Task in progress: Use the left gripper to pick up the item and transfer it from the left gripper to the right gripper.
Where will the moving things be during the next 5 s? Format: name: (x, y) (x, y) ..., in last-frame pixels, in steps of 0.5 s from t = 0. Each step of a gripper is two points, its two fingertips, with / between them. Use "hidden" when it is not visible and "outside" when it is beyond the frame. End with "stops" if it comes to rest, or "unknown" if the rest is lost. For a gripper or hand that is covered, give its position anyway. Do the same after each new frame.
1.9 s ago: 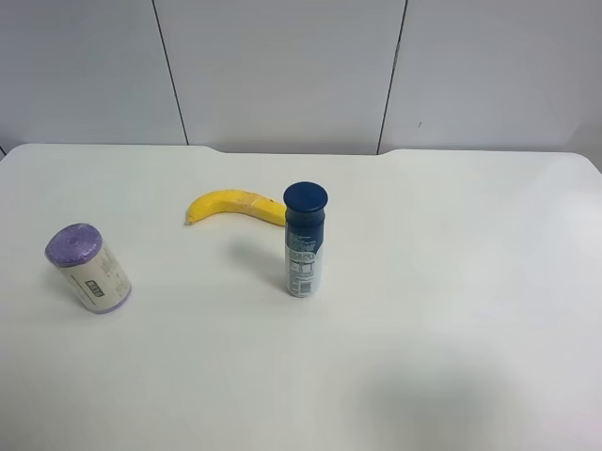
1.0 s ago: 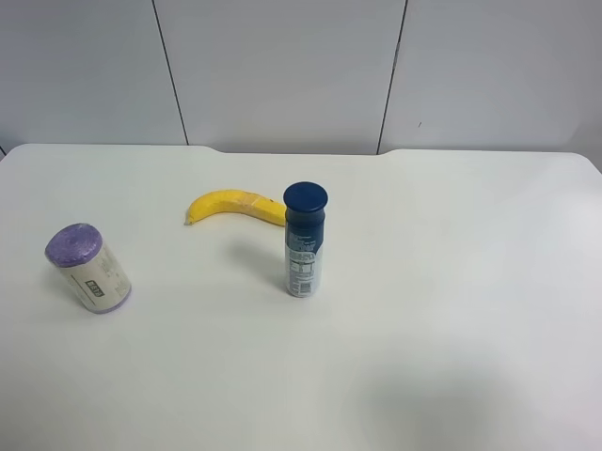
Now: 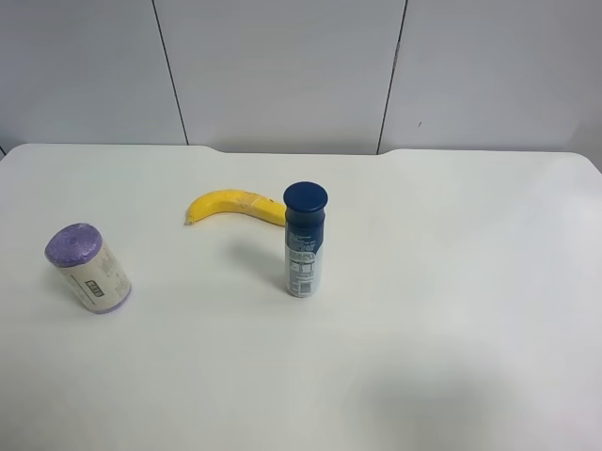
purple bag roll with white label: (88, 269) (88, 269) (88, 269) (88, 269) (88, 269) (90, 269) (90, 269) (98, 229) (118, 207) (140, 212) (162, 217)
left gripper: outside (25, 246)/(0, 235) (94, 243)/(2, 229) (108, 254)/(21, 240) (121, 265)/(40, 250) (122, 270)/(57, 254) (111, 269)/(64, 252) (115, 225)/(79, 207) (128, 201)/(102, 180) (141, 206)/(122, 180) (154, 212)/(142, 181)

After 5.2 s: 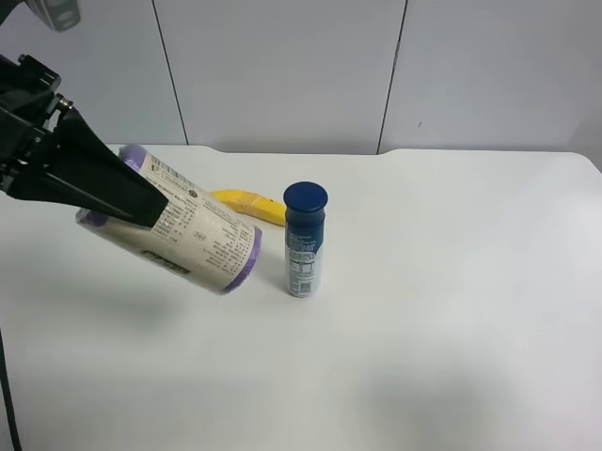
purple bag roll with white label: (170, 219) (191, 201) (193, 200) (193, 200) (195, 198) (200, 190) (206, 179) (206, 179) (207, 180) (213, 200) (220, 229)
left gripper: (159, 214)/(150, 181) (162, 208)/(166, 163) (159, 211)/(169, 161) (158, 213)/(170, 161) (158, 211)/(170, 159) (162, 203)/(174, 149) (167, 192)/(179, 137) (167, 192)/(179, 137) (166, 191)/(182, 136) (164, 190)/(190, 134) (164, 187)/(196, 131)
right gripper: outside outside (517, 190)/(567, 133) (424, 193)/(470, 127) (282, 230)/(330, 155) (245, 255)/(293, 179) (232, 269)/(277, 192) (231, 267)/(267, 191) (235, 252)/(259, 200) stops

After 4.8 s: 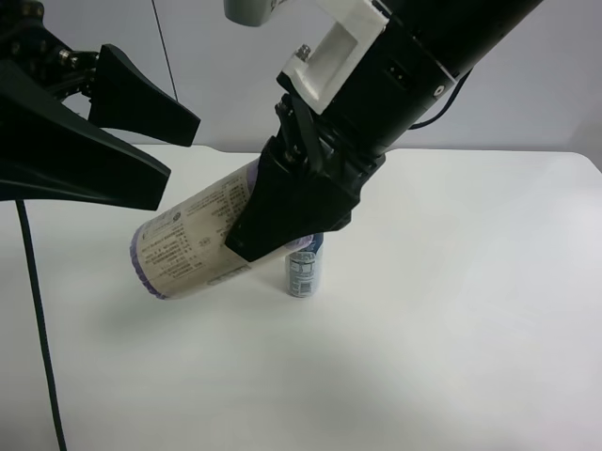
purple bag roll with white label: (219, 228) (220, 229) (221, 229) (221, 229) (222, 230) (222, 230) (223, 230) (234, 223) (298, 190) (382, 165) (466, 141)
left gripper: (163, 190)/(195, 133) (165, 182)/(197, 128) (133, 120)/(155, 51) (34, 143)/(19, 64) outside outside outside outside outside outside outside
right gripper: (238, 252)/(260, 201) (238, 252)/(260, 201) (238, 252)/(260, 201) (238, 252)/(260, 201) (238, 252)/(260, 201) (238, 252)/(260, 201) (237, 252)/(260, 201) (246, 244)/(270, 194) (302, 207)/(326, 163) (377, 178)/(400, 140) (452, 149)/(473, 116)

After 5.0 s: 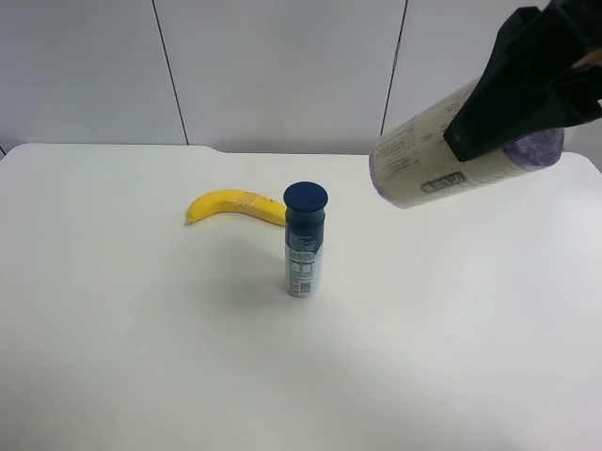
purple bag roll with white label: (466, 141) (507, 148) (445, 190) (421, 225) (417, 238) (412, 233) (407, 230) stops
right gripper: (452, 149)/(473, 116) (489, 149)/(517, 130) (431, 185)/(465, 172) (407, 221)/(443, 207) (404, 235)/(442, 222) (400, 233)/(455, 222) (430, 176)/(505, 163) (508, 91)/(595, 78) outside outside outside

